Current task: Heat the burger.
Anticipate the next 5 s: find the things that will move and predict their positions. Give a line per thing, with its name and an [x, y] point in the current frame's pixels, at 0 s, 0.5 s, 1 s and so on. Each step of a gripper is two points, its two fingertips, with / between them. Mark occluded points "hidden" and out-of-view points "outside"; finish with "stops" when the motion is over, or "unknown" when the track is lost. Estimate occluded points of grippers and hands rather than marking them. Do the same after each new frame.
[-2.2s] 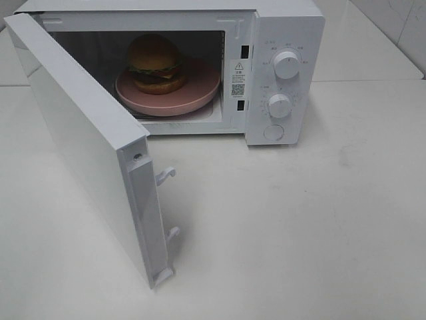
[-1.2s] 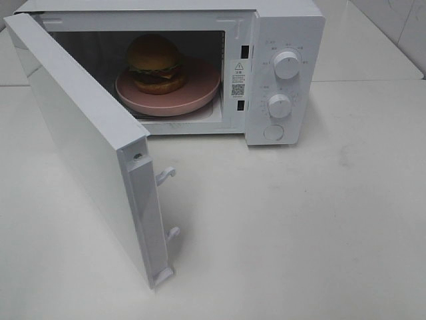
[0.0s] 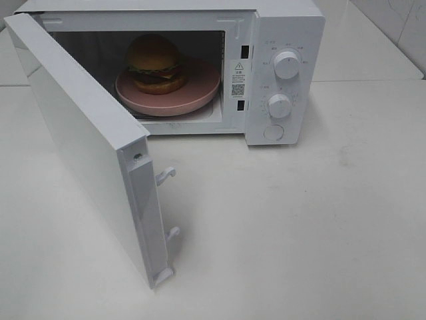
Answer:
white microwave door: [91, 147] [91, 147] [91, 147] [91, 147] [91, 147] [91, 147] [91, 147] [91, 147] [114, 124] [129, 102] [133, 88]
left gripper: outside outside outside outside outside outside outside [49, 117]/[53, 122] [87, 109]/[90, 113] [118, 92]/[122, 95] [144, 75]/[149, 77]

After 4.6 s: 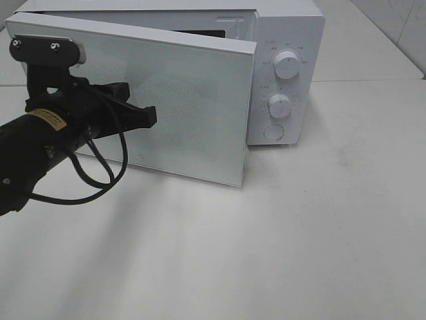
white microwave door: [132, 98] [133, 85] [133, 82] [133, 80] stops
left gripper: [123, 89]/[128, 91] [149, 72]/[154, 74] [170, 76]/[175, 78] [187, 79]/[193, 81] [192, 84]/[197, 87] [200, 107]/[206, 111] [195, 171]/[202, 171] [151, 220]/[159, 214] [45, 181]/[53, 172] outside outside

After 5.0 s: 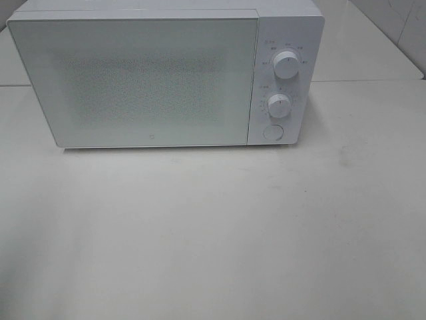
right gripper: outside outside outside outside outside outside outside outside [382, 90]/[425, 88] [352, 103]/[406, 101] [315, 118]/[381, 117]

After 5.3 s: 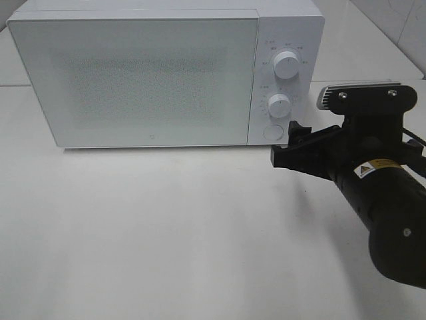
right gripper: [293, 128]/[366, 127] [261, 117]/[325, 115] [256, 103]/[313, 103] [253, 103]/[308, 103] [262, 104]/[298, 104] [268, 103]/[291, 106] [270, 99]/[288, 111] [275, 96]/[283, 115] [281, 95]/[276, 117] stops

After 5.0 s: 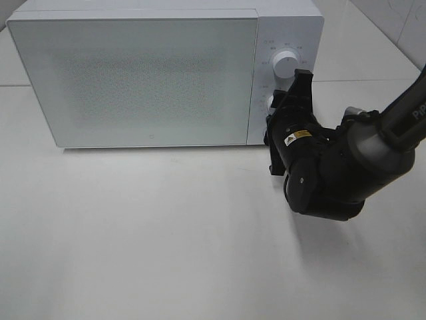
right gripper: [280, 94]/[276, 118] [274, 88]/[266, 149] [262, 101]/[273, 157] [274, 148]/[291, 171] [286, 195]/[309, 185] [317, 228]/[350, 195] [378, 239]/[425, 200] outside outside outside outside

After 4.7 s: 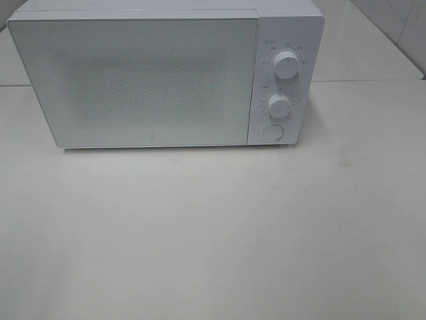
right gripper: outside outside outside outside outside [393, 85]/[425, 80] [385, 103]/[425, 99] [375, 124]/[425, 123] [353, 144]/[415, 144] [310, 155]/[384, 155] [274, 149]/[347, 149]

